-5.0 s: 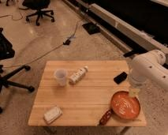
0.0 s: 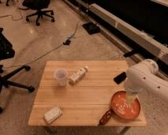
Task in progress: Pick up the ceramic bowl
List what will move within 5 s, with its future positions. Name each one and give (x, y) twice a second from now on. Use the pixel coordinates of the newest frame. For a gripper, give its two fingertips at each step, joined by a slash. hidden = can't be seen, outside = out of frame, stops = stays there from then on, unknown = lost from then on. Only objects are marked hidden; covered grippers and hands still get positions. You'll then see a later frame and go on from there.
robot's right gripper: (125, 102)/(121, 86) (125, 103)/(120, 87) (124, 104)/(120, 88) (124, 104)/(119, 88) (123, 105)/(119, 89) (123, 106)/(118, 90) (123, 107)/(118, 91) (122, 107)/(118, 92) (122, 108)/(118, 92) (122, 108)/(117, 93) (120, 105)/(115, 90)

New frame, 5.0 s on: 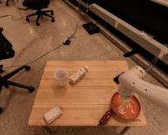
orange ceramic bowl: (125, 105) (126, 106) (126, 106) (126, 106) (127, 106) (127, 106) (127, 107) (127, 107) (128, 107) (128, 107) (127, 102)
robot's right gripper: (120, 105)/(115, 90) (121, 100)/(115, 87) (122, 99)/(117, 86) (122, 101)/(117, 88) (121, 98)/(119, 92) (122, 99)/(118, 90) (121, 96)/(120, 92) (121, 95)/(120, 93) (121, 94)/(121, 93) (121, 91)/(121, 90) (122, 86)/(122, 85)

